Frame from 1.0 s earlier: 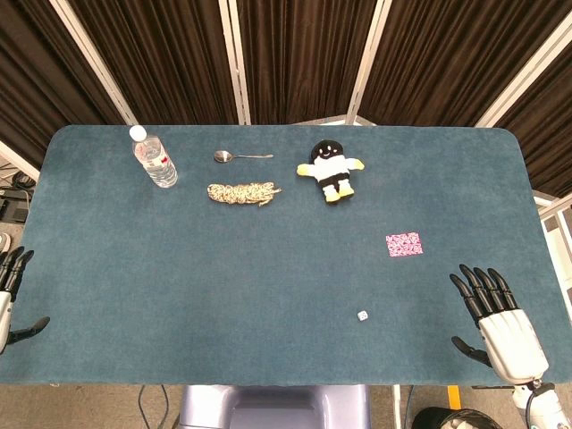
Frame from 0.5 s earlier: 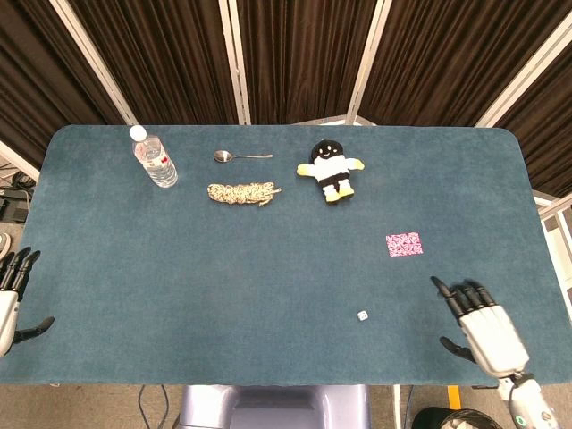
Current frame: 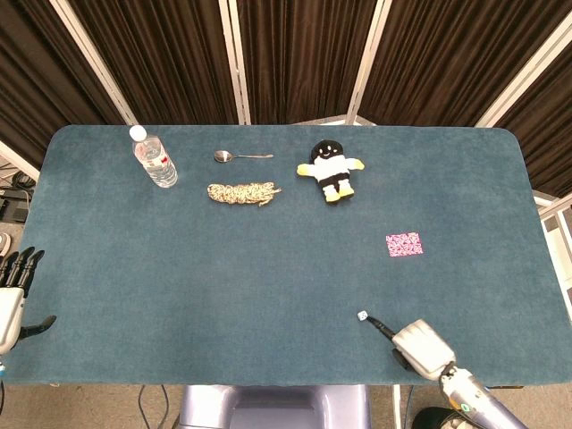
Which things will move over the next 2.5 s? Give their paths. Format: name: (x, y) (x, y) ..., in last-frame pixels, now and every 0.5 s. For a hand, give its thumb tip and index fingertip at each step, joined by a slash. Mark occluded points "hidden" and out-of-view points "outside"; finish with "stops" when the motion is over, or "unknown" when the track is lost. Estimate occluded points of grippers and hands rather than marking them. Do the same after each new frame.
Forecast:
right robot hand: (394, 351)/(367, 317) (390, 349)/(363, 318) (391, 346)/(365, 314) (394, 341)/(369, 309) (403, 335)/(380, 298) (412, 325)/(393, 272)

